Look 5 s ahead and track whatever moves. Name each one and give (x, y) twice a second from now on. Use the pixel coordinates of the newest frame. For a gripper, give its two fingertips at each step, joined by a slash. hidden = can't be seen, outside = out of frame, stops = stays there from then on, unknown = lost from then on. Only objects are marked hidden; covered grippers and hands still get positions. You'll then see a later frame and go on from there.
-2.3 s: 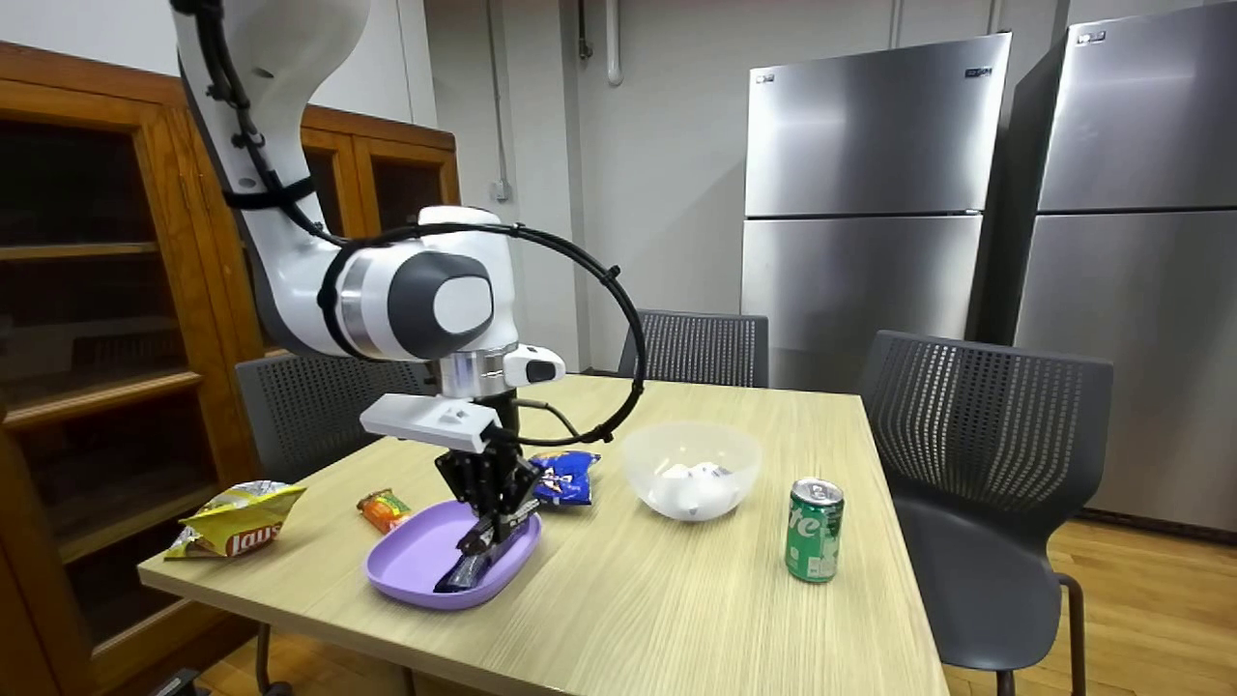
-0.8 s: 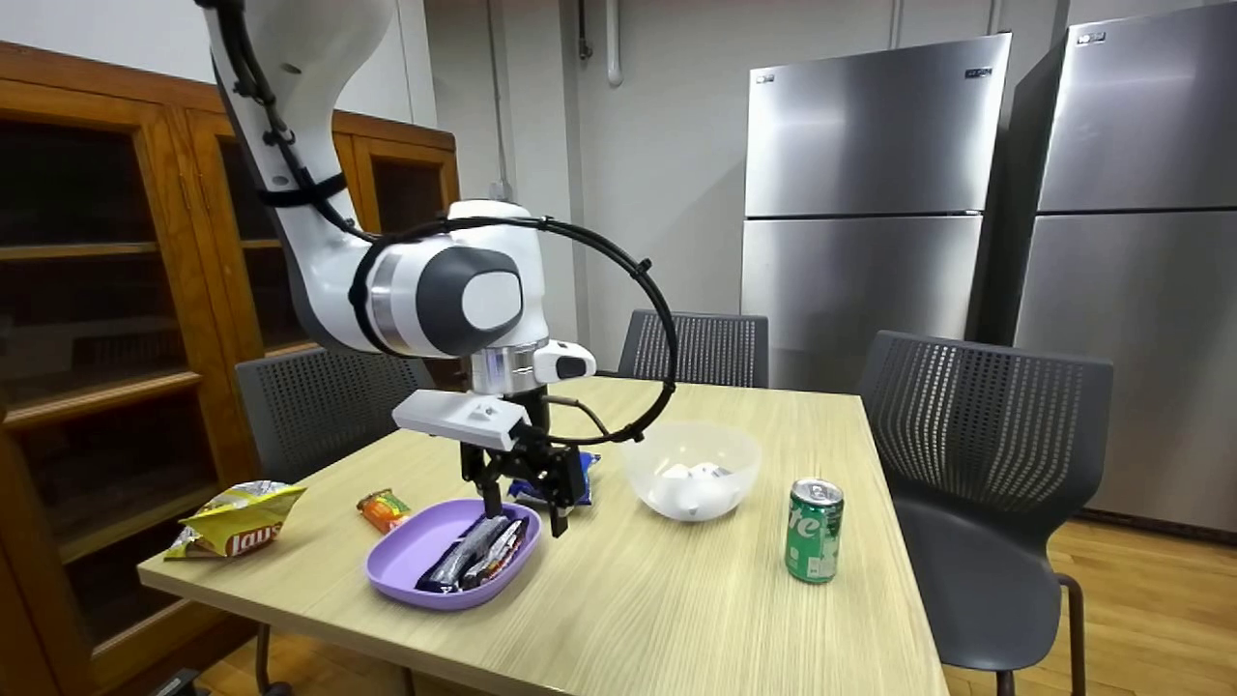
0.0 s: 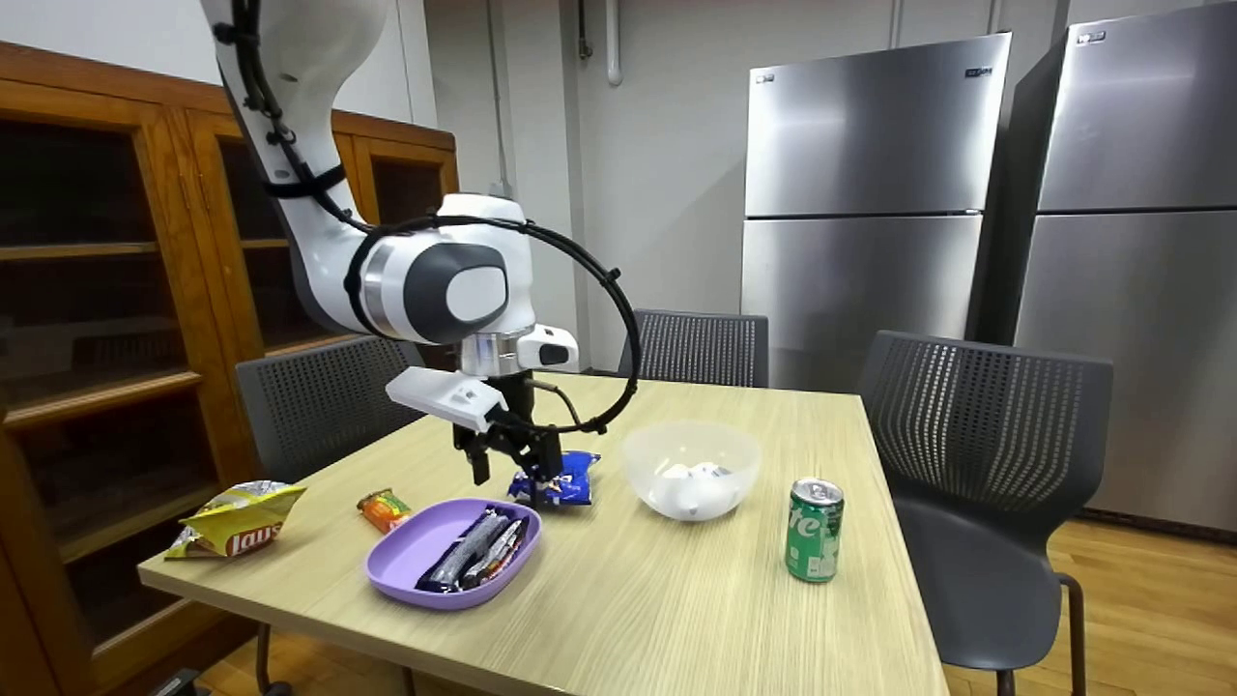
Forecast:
blue snack bag: (555, 479) (555, 479) (555, 479) (555, 479) (563, 475) (569, 471) (570, 467) (571, 453) (571, 455) (570, 467) (570, 470)
gripper: (538, 501)/(483, 483) (541, 492)/(496, 470) (538, 501)/(498, 477) (541, 504)/(504, 479) (534, 500)/(513, 486) (524, 496)/(524, 495) (524, 493)/(524, 493) (532, 452)/(532, 452) (543, 419)/(543, 419) (552, 411)/(550, 410) (558, 444)/(529, 433)

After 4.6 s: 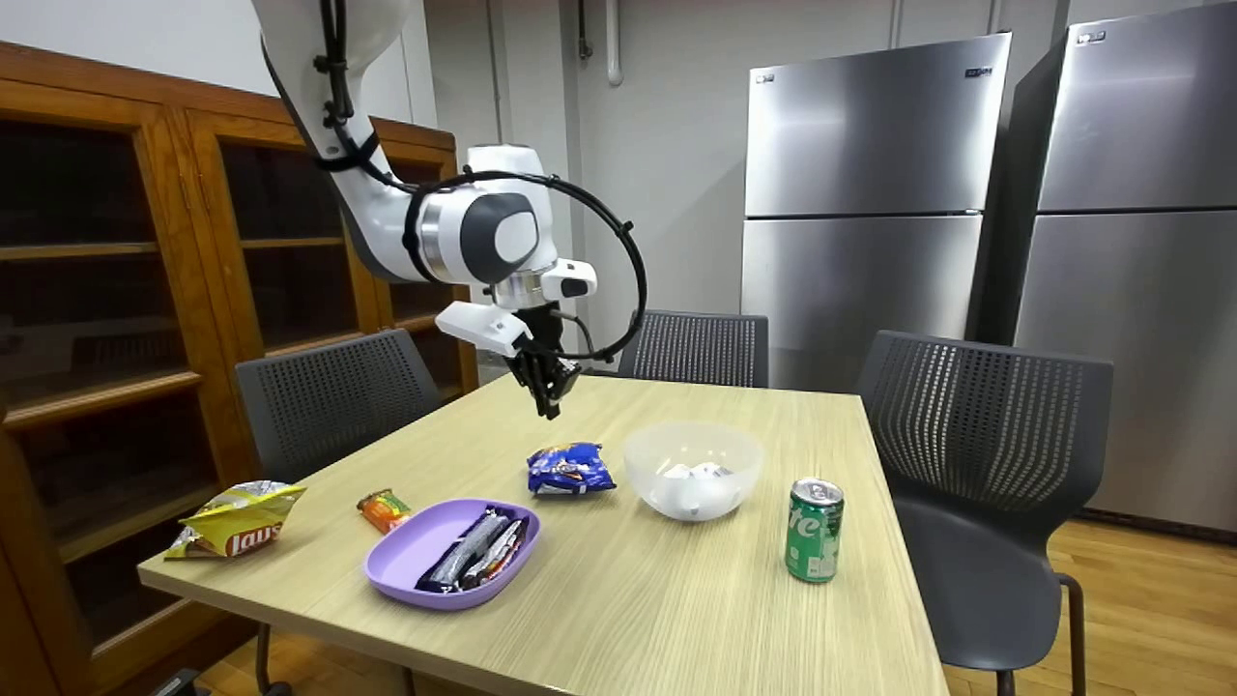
gripper: (553, 416)/(546, 413) (560, 451)/(527, 438) (560, 484)/(518, 464) (558, 498)/(522, 475) (562, 501)/(531, 474) (563, 505)/(536, 477) (566, 505)/(540, 477) (567, 506)/(543, 478) (566, 507)/(545, 479) (561, 502)/(552, 491) (557, 497)/(556, 497)

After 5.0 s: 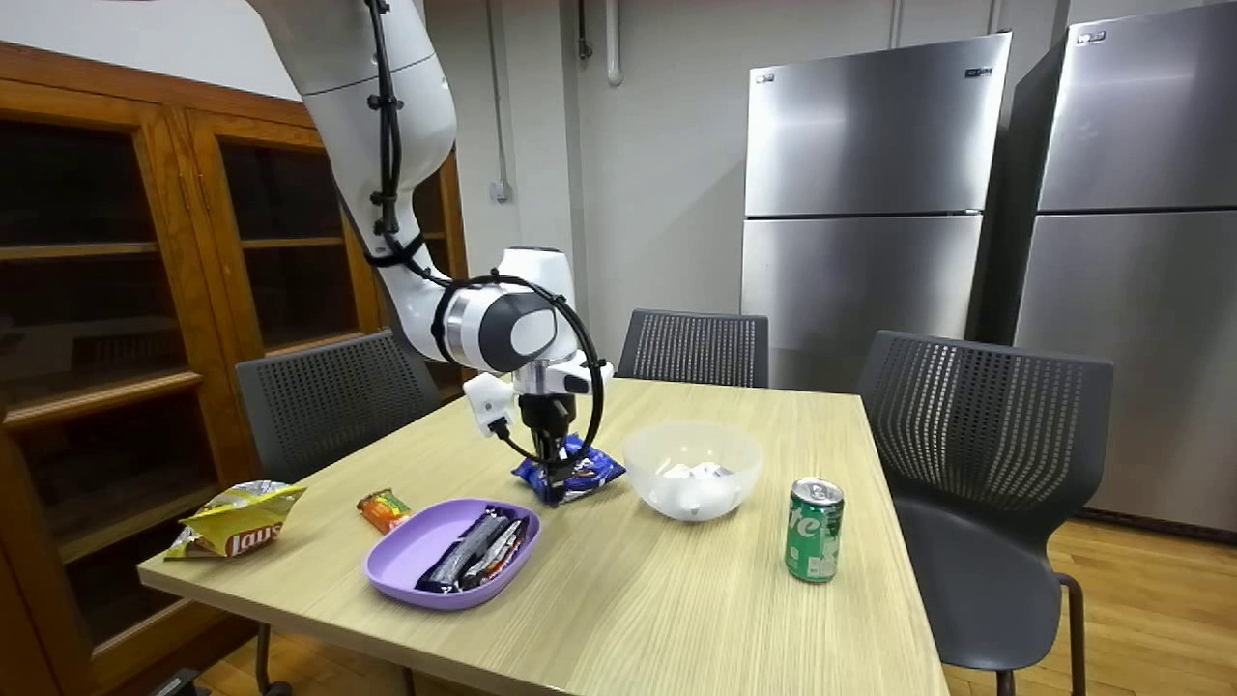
blue snack bag: (570, 470) (568, 469) (558, 461) (557, 453) (558, 437) (576, 412) (602, 388) (634, 365) (658, 378) (681, 393) (700, 423)
gripper: (557, 497)/(556, 497) (556, 491)/(556, 491) (549, 462)/(549, 461) (543, 436)/(543, 436) (542, 419)/(542, 419) (555, 394)/(555, 394) (591, 359)/(591, 359) (616, 343)/(616, 343) (645, 351)/(645, 351) (662, 369)/(662, 369) (681, 401)/(681, 401)

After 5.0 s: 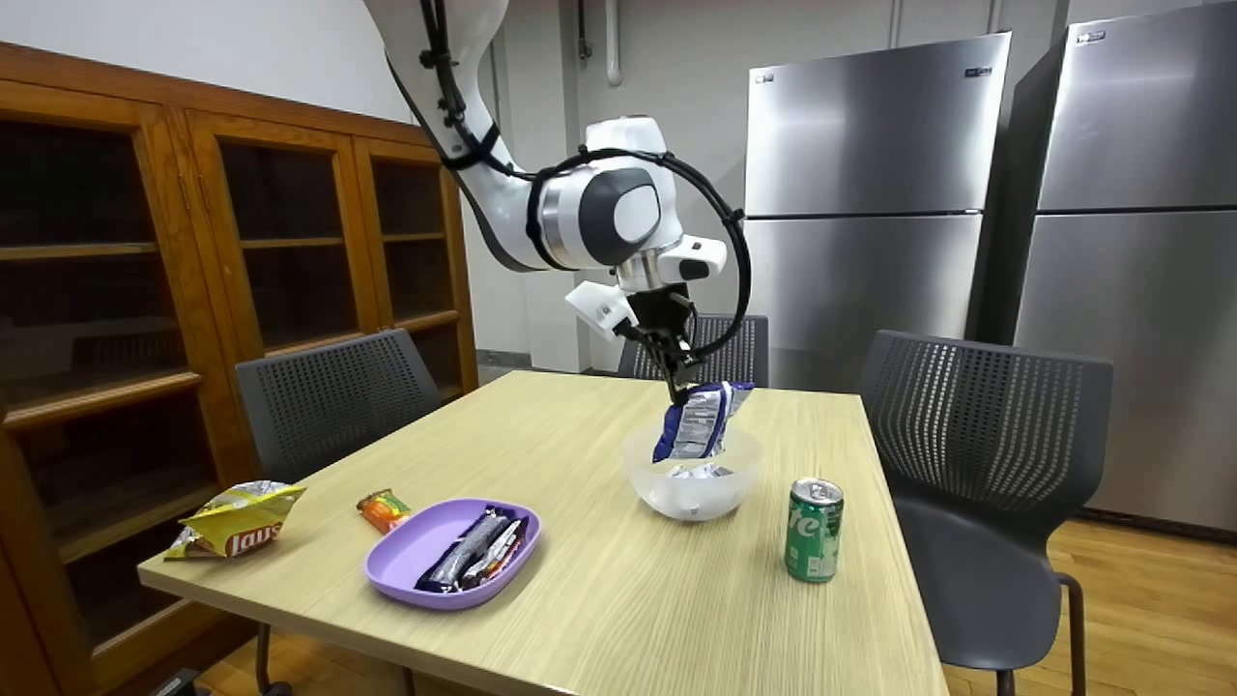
gripper: (681, 401)/(681, 401) (700, 420)/(686, 411) (715, 402)/(681, 382) (699, 381)/(662, 360) (649, 378)/(610, 361) (583, 383)/(540, 368) (531, 395)/(483, 382) (495, 411)/(436, 411) (480, 436)/(414, 452) (468, 447)/(402, 474) (453, 453)/(392, 491)

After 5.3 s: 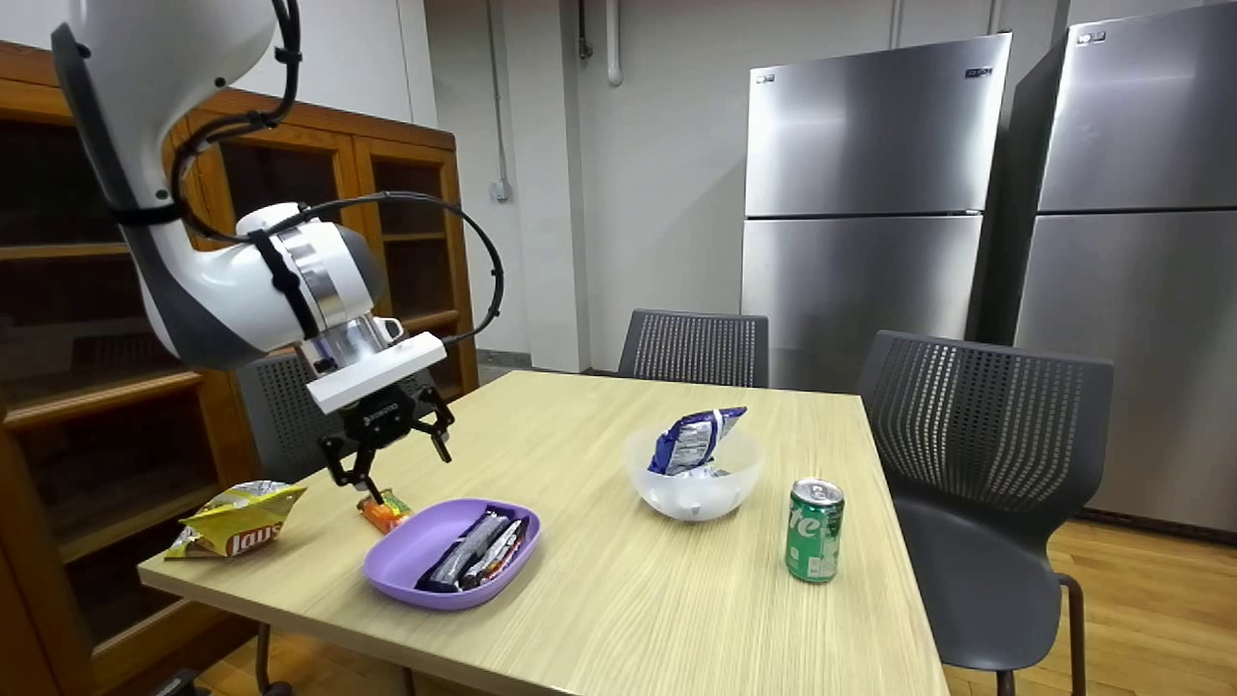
gripper: (443, 461)/(383, 500) (423, 469)/(359, 505) (416, 467)/(353, 501) (415, 469)/(354, 500) (414, 472)/(354, 503) (415, 472)/(354, 503) (415, 480)/(354, 511) (415, 488)/(354, 518) (415, 496)/(360, 524) (406, 506)/(379, 520) (398, 505)/(372, 519)

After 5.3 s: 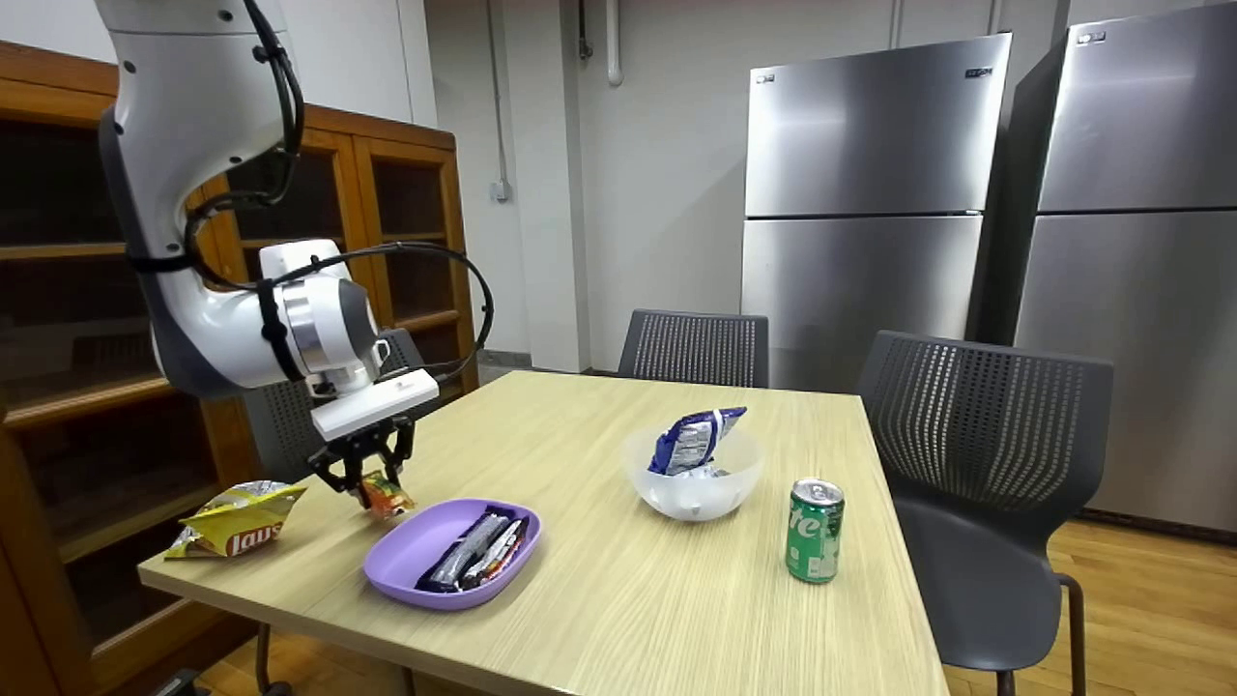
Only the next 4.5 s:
orange and green granola bar: (385, 497) (371, 473) (367, 489) (372, 521) (404, 532) (416, 536) (419, 536) (425, 536) (427, 545) (428, 549)
gripper: (394, 490)/(368, 504) (382, 467)/(355, 481) (383, 483)/(352, 495) (390, 516)/(355, 527) (429, 526)/(394, 534) (446, 530)/(412, 534) (441, 530)/(408, 532) (449, 526)/(418, 527) (453, 529)/(418, 529) (457, 511)/(388, 514)

